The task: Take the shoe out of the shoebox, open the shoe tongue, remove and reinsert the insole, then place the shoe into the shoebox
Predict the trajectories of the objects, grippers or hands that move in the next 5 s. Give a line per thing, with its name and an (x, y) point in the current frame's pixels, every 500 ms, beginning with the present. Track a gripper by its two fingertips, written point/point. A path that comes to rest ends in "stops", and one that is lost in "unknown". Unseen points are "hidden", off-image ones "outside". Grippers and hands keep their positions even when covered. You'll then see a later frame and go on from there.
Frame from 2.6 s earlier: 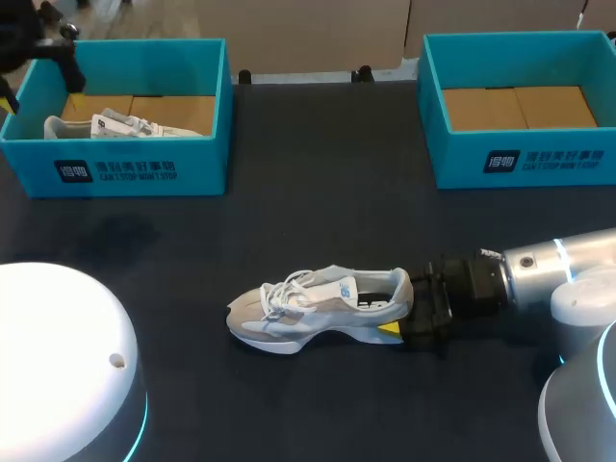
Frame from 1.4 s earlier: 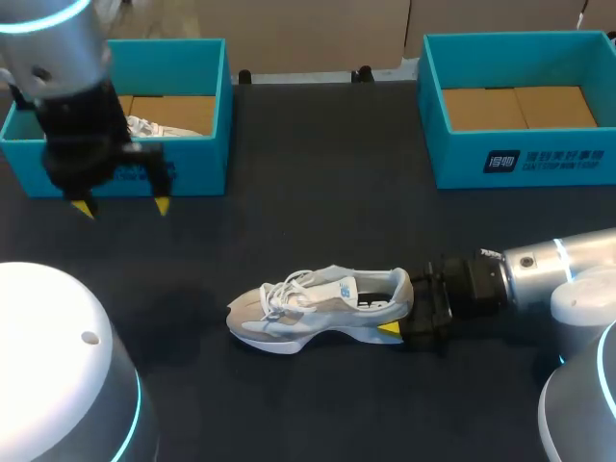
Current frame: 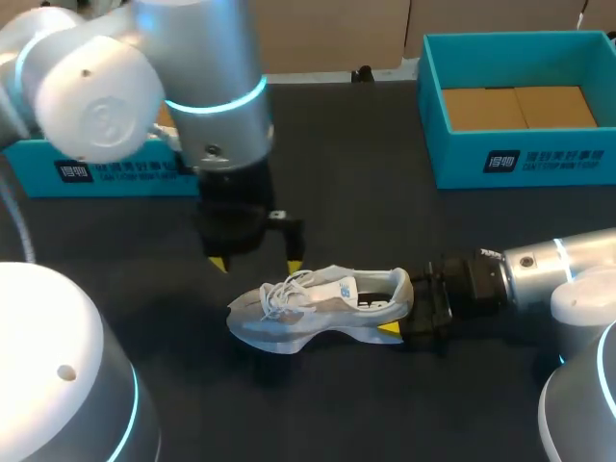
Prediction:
robot's left gripper: (287, 270)/(227, 268) (328, 265)/(268, 263) (355, 274)/(299, 273) (349, 235)/(298, 251) (353, 244)/(317, 281) (340, 242)/(328, 291) (319, 238)/(335, 283) (301, 248)/(341, 283) (297, 260)/(352, 274) (305, 277)/(360, 274) (312, 285)/(365, 287)

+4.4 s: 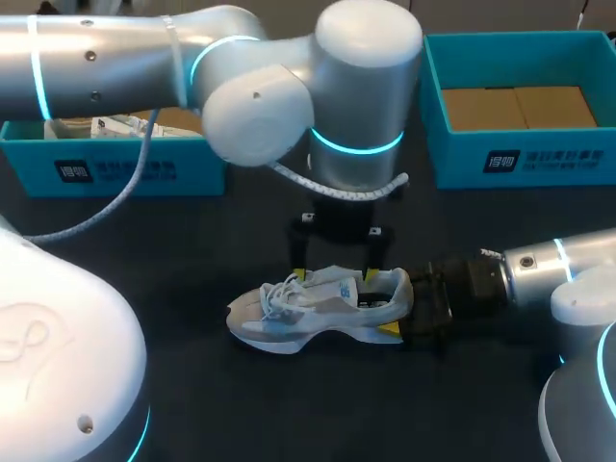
robot's left gripper: (305, 276)/(361, 275) (311, 283)/(365, 284) (308, 290)/(358, 295) (317, 292)/(344, 297) (319, 289)/(339, 292) (314, 287)/(316, 288) (287, 282)/(290, 282) (264, 292)/(267, 292) (249, 309)/(264, 306) (236, 301)/(269, 296) (253, 262)/(287, 267)

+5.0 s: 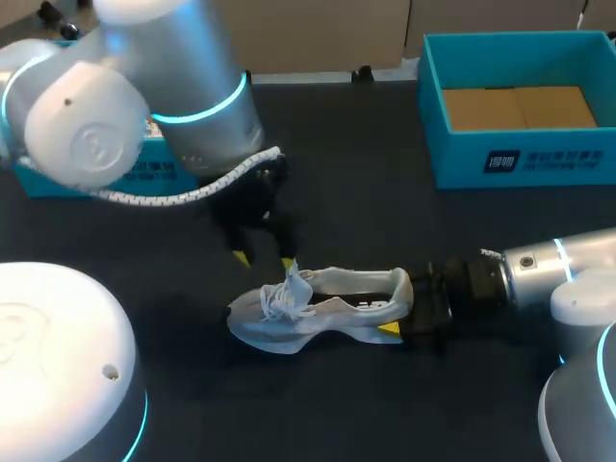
robot's left gripper: (253, 262)/(287, 267) (298, 244)/(299, 245) (313, 232)/(313, 233) (333, 236)/(334, 237) (336, 250)/(336, 251) (353, 272)/(353, 273) (369, 298)/(369, 299) (368, 302)/(368, 303) (356, 299)/(356, 299) (340, 310)/(340, 311) (332, 321)/(332, 322)

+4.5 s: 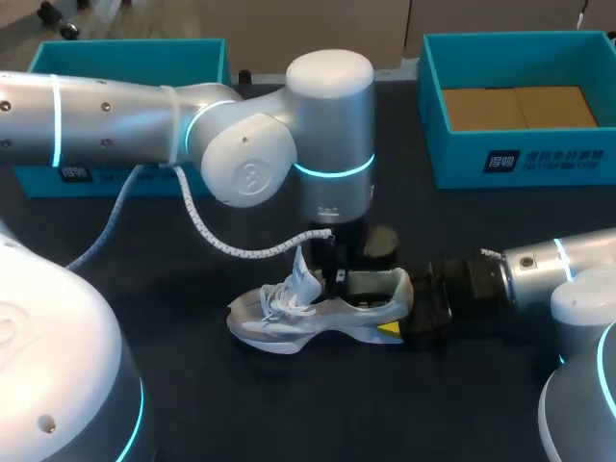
blue and black insole: (325, 314) (325, 314) (325, 314) (325, 313) (325, 311) (325, 307) (325, 301) (326, 295) stops
robot's left gripper: (340, 310)/(340, 311) (332, 321)/(332, 322) (337, 314)/(334, 328) (338, 303)/(337, 320) (340, 302)/(340, 304) (341, 293)/(341, 295) (338, 283)/(338, 284) (329, 274)/(329, 276) (339, 267)/(342, 280) (349, 258)/(352, 277) (357, 266)/(358, 270)

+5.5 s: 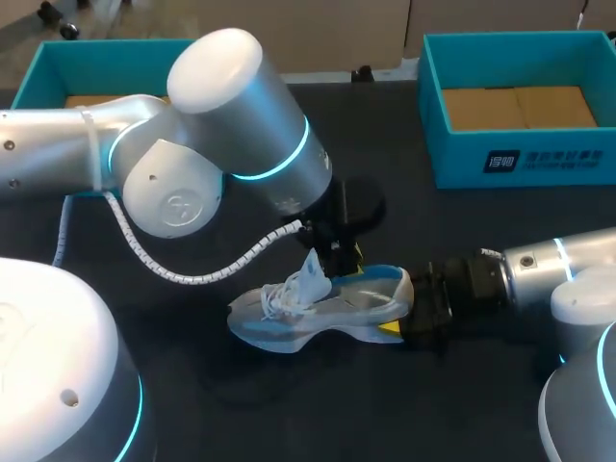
blue and black insole: (326, 295) (326, 295) (326, 295) (326, 295) (330, 290) (334, 286) (336, 288) (337, 289) (341, 283) (374, 267) (402, 249)
robot's left gripper: (355, 261)/(356, 273) (353, 260)/(354, 282) (353, 262)/(355, 286) (355, 269)/(356, 286) (362, 270)/(363, 273) (367, 265)/(368, 268) (369, 263)/(373, 279) (365, 269)/(368, 284) (372, 268)/(373, 271) (398, 257)/(398, 259) (433, 240)/(434, 242)

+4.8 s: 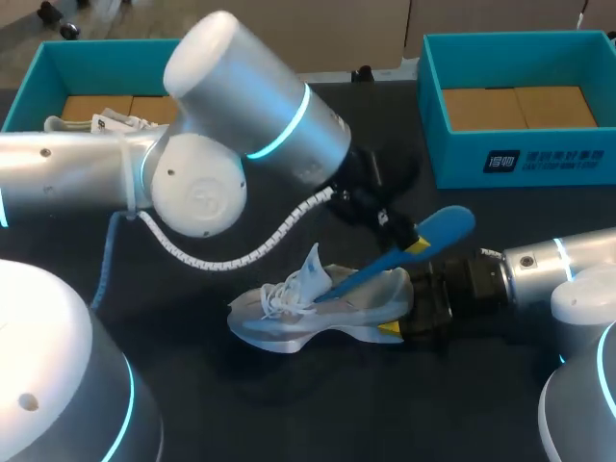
blue and black insole: (394, 258) (414, 235) (389, 230) (384, 193) (358, 167) (332, 141) (315, 121) (310, 109) (306, 100) stops
robot's left gripper: (420, 247)/(421, 249) (443, 217)/(443, 219) (418, 211)/(418, 213) (411, 170)/(411, 173) (349, 136)/(349, 138) (334, 100)/(334, 101) (314, 80)/(314, 81) (317, 65)/(317, 67) stops
robot's right gripper: (378, 327)/(375, 291) (378, 327)/(375, 291) (378, 327)/(375, 291) (378, 327)/(375, 291) (378, 327)/(375, 291) (378, 327)/(375, 291) (378, 327)/(375, 291) (378, 327)/(375, 291) (378, 327)/(375, 288) (384, 322)/(381, 277) (398, 316)/(396, 270)

